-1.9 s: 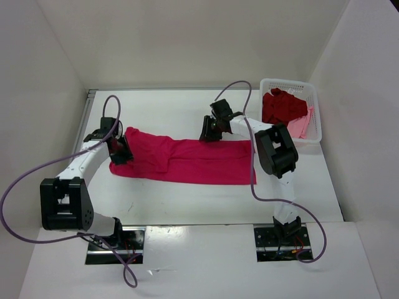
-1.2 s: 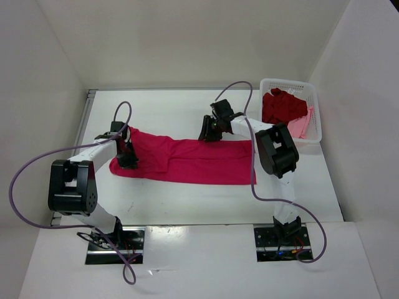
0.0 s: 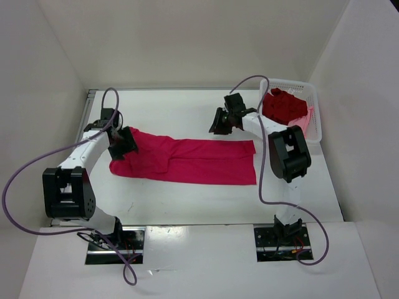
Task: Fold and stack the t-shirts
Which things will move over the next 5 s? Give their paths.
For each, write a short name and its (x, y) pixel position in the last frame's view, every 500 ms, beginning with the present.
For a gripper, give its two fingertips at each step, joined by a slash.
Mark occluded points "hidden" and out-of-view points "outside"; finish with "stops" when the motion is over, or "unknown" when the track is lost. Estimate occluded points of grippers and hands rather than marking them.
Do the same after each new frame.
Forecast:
crimson t-shirt: (180, 159) (180, 159) (178, 158) (180, 159) (181, 159) (181, 159) (179, 158) (185, 154) (202, 143) (209, 138) (209, 138)
robot's left gripper: (125, 159)/(137, 153) (139, 146)/(147, 141) (140, 144)/(149, 139) (140, 127)/(152, 119) (141, 117)/(144, 116) (142, 141)/(145, 140) (145, 143)/(148, 141) (147, 144)/(151, 142) (173, 160)/(178, 159) (206, 193)/(216, 191) (222, 191)/(226, 189)
robot's right gripper: (210, 132)/(214, 133) (228, 144)/(228, 144) (233, 153)/(233, 153) (234, 147)/(236, 149) (186, 123)/(186, 123) (162, 121)/(168, 121) (153, 135)/(161, 135) (154, 136)/(154, 136) (201, 102)/(205, 105) (212, 63)/(218, 67) (248, 77)/(255, 83)

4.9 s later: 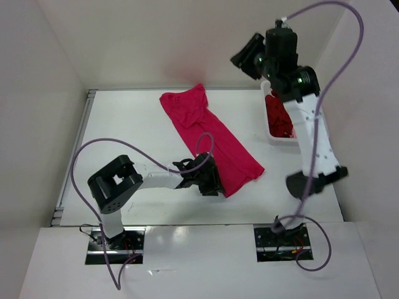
crimson t-shirt: (209, 138) (209, 139) (193, 151) (193, 151) (193, 151) (192, 152) (192, 151) (192, 144) (192, 137) (192, 135) (192, 134)
robot's left gripper: (219, 194)/(225, 192) (226, 190)/(226, 190) (178, 204)/(181, 203) (166, 217)/(178, 212) (168, 217)/(176, 213) (174, 211)/(177, 209) (172, 214)/(172, 214) (177, 183)/(177, 183) (171, 153)/(171, 153) (168, 140)/(174, 137) (173, 140)/(175, 139)
robot's right gripper: (232, 59)/(240, 65) (243, 102)/(250, 107) (221, 160)/(228, 164) (225, 195)/(227, 196) (220, 202)/(226, 206) (220, 205)/(220, 205) (214, 211)/(214, 211) (215, 168)/(215, 168) (214, 144)/(214, 144) (210, 130)/(211, 131) (208, 124)/(208, 124)

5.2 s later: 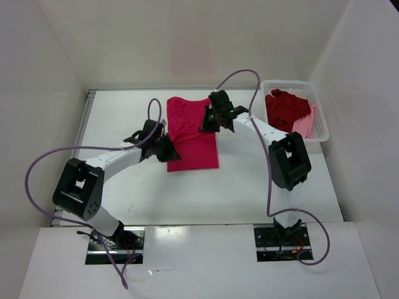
robot's left gripper: (179, 158)/(180, 158) (178, 170)/(178, 170) (175, 173)/(176, 173) (173, 168)/(174, 167) (175, 168)/(176, 167) (172, 169)/(174, 168) (163, 167)/(167, 165) (175, 163)/(178, 161) (176, 164)/(179, 163) (174, 166)/(177, 164) (173, 160)/(177, 158)
robot's right gripper: (199, 131)/(199, 131) (191, 142)/(191, 142) (187, 124)/(187, 124) (185, 131)/(185, 131) (178, 148)/(178, 148) (176, 129)/(176, 129) (193, 134)/(193, 134) (194, 138)/(194, 138) (194, 141)/(194, 141) (194, 123)/(194, 123) (203, 133)/(203, 133)

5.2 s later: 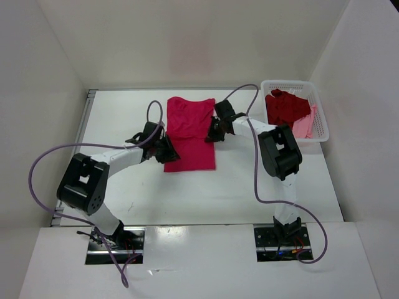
robot's left gripper: (176, 159)/(180, 158) (179, 166)/(183, 164) (177, 161)/(181, 159) (181, 163)/(184, 162) (180, 165)/(183, 164) (176, 164)/(180, 162) (174, 169)/(178, 168) (172, 170)/(176, 168) (170, 169)/(174, 168) (167, 169)/(171, 167) (166, 153)/(170, 151)
robot's right gripper: (205, 141)/(205, 141) (207, 131)/(207, 131) (210, 125)/(210, 125) (203, 142)/(203, 142) (201, 122)/(201, 122) (206, 132)/(206, 132) (207, 135)/(207, 135) (213, 131)/(213, 131) (205, 142)/(205, 142) (208, 125)/(208, 125) (215, 134)/(215, 134)

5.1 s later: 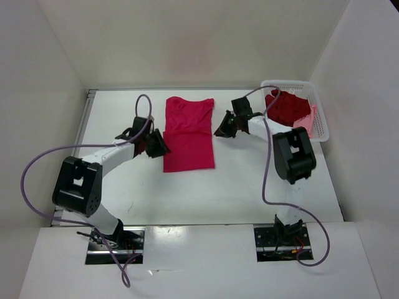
robot's left gripper: (166, 153)/(170, 151) (160, 179)/(167, 174) (164, 173)/(167, 171) (166, 170)/(166, 170) (164, 181)/(164, 181) (163, 129)/(163, 129) (165, 120)/(165, 120) (155, 108)/(167, 101) (163, 137)/(175, 132) (164, 137)/(175, 131) (177, 129)/(177, 129)
robot's right gripper: (215, 134)/(215, 134) (214, 168)/(219, 171) (208, 168)/(212, 171) (211, 165)/(211, 166) (209, 182)/(209, 182) (218, 131)/(218, 131) (211, 112)/(211, 112) (214, 108)/(217, 109) (217, 132)/(217, 132) (226, 147)/(232, 150) (231, 155)/(237, 159)

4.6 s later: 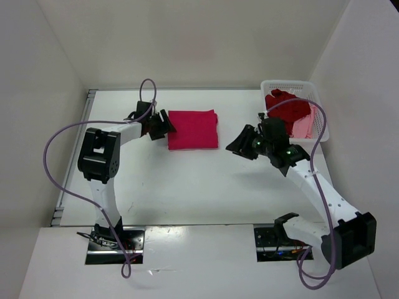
crimson t-shirt: (193, 130) (194, 128) (167, 124) (132, 120) (102, 116) (100, 116) stops
dark red t-shirt: (286, 111) (286, 111) (286, 111) (286, 111) (286, 111) (286, 111) (286, 111) (285, 111) (284, 111) (290, 100) (232, 107)
robot's left gripper: (165, 136)/(176, 131) (177, 128)/(177, 128) (131, 101)/(131, 101) (91, 133)/(101, 118) (94, 136)/(100, 126) (157, 142)/(158, 141) (167, 142)/(168, 142) (168, 151)/(172, 151) (165, 151)/(175, 150) (160, 144)/(175, 140) (137, 139)/(152, 130)
robot's right gripper: (227, 147)/(232, 151) (231, 156)/(237, 160) (230, 159)/(236, 163) (228, 161)/(234, 165) (229, 163)/(232, 164) (243, 119)/(243, 119) (285, 119)/(292, 125) (278, 119)/(283, 126) (282, 117)/(282, 117) (294, 63)/(294, 63) (244, 48)/(244, 48)

